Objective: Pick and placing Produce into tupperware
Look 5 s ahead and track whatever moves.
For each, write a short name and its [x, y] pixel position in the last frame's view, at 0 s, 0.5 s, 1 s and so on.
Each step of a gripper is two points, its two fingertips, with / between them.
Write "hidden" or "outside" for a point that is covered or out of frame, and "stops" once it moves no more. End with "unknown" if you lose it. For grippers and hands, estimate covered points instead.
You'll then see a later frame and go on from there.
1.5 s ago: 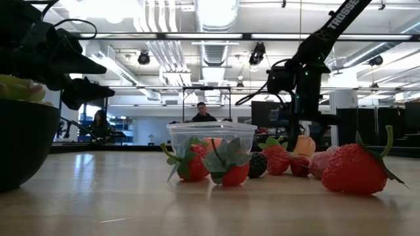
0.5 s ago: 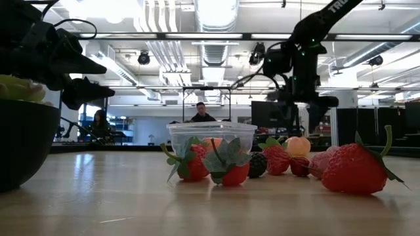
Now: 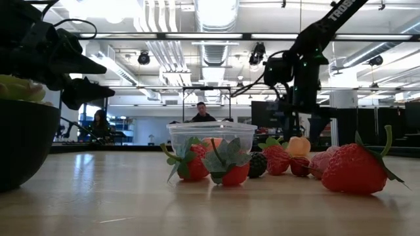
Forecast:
orange fruit: [298, 147] [298, 147] [298, 147] [287, 136] [261, 108] [236, 90] [220, 113] [218, 133] [217, 147] stops
robot's right gripper: [288, 144]/[311, 145] [286, 151]/[309, 150] [287, 150]/[307, 150] [288, 150]/[305, 150] [278, 139]/[295, 142] [222, 78]/[234, 88] [212, 109]/[226, 115] [211, 105]/[228, 109] [265, 123]/[279, 120] [295, 151]/[308, 145] [295, 153]/[308, 148]

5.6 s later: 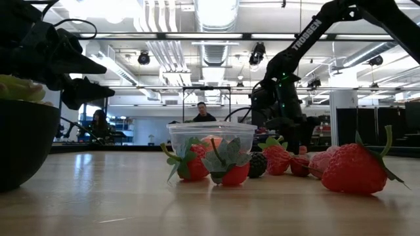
small pink raspberry: [302, 151] [293, 136] [284, 121] [226, 83] hidden hidden hidden hidden hidden hidden hidden
robot's right gripper: [299, 155]/[308, 153] [301, 154]/[305, 153] [281, 125]/[284, 126] [214, 84]/[217, 91] [207, 89]/[218, 103] [268, 116]/[279, 118] [281, 133]/[293, 133] [272, 135]/[284, 138] [268, 131]/[282, 133] [273, 142]/[283, 143] [264, 146]/[275, 148]

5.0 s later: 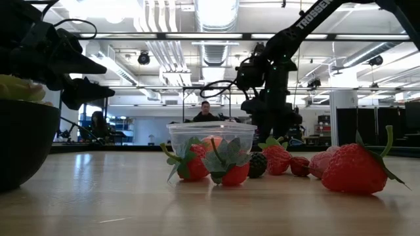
small dark red berry: hidden hidden hidden [228, 85] [208, 111] hidden hidden hidden hidden hidden hidden
robot's right gripper: [264, 146]/[275, 148] [267, 154]/[275, 155] [265, 151]/[269, 152] [239, 99]/[243, 102] [207, 105]/[213, 110] [202, 101]/[211, 107] [246, 106]/[253, 107] [266, 122]/[272, 123] [267, 144]/[275, 145] [266, 153]/[275, 153] [269, 156]/[275, 156]

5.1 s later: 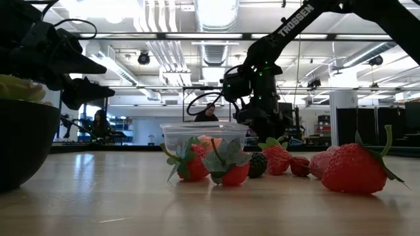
blackberry: hidden [265, 128] [231, 116] [197, 103] hidden hidden hidden hidden hidden hidden hidden
robot's right gripper: [269, 156]/[273, 156] [265, 132]/[268, 133] [212, 73]/[214, 78] [193, 104]/[197, 108] [202, 91]/[210, 96] [213, 71]/[220, 76] [273, 77]/[274, 83] [302, 111]/[303, 115] [331, 111]/[333, 116] [337, 131]/[347, 135] [329, 158]/[337, 157]

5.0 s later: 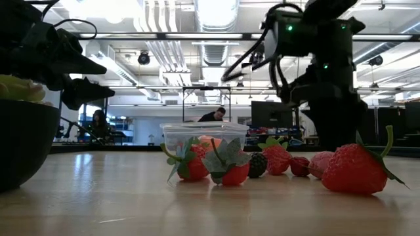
pale pink berry: [339, 156] [289, 113] [246, 101] [216, 133] [204, 146] [204, 146] [204, 146] [204, 146] hidden hidden hidden
small red strawberry: hidden hidden hidden hidden hidden hidden hidden hidden [207, 157] [206, 152] [205, 121]
robot's right gripper: [329, 158]/[337, 157] [326, 158]/[331, 157] [220, 79]/[226, 84] [202, 101]/[214, 105] [193, 95]/[212, 102] [194, 128]/[218, 133] [190, 141]/[214, 146] [191, 151]/[215, 157] [196, 156]/[216, 160] [200, 156]/[213, 159] [173, 90]/[185, 97]

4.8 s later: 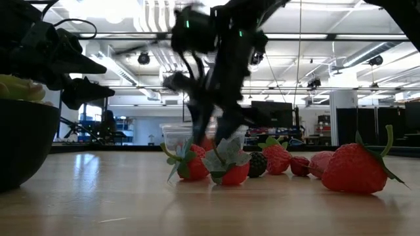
small red strawberry: [206, 144] [203, 85] hidden hidden hidden hidden hidden hidden hidden hidden hidden
large strawberry with long stem: [357, 168] [357, 168] [357, 168] [357, 168] [356, 169] [355, 169] [352, 169] [343, 167] [287, 107] [220, 109] [217, 146]
robot's right gripper: [198, 150]/[211, 154] [194, 85]/[204, 88] [195, 93]/[208, 98] [264, 96]/[254, 100] [403, 89]/[366, 104] [409, 165]/[368, 159] [349, 174]/[331, 167] [348, 191]/[332, 180] [292, 124]/[289, 129] [213, 112]/[222, 114] [203, 112]/[215, 117]

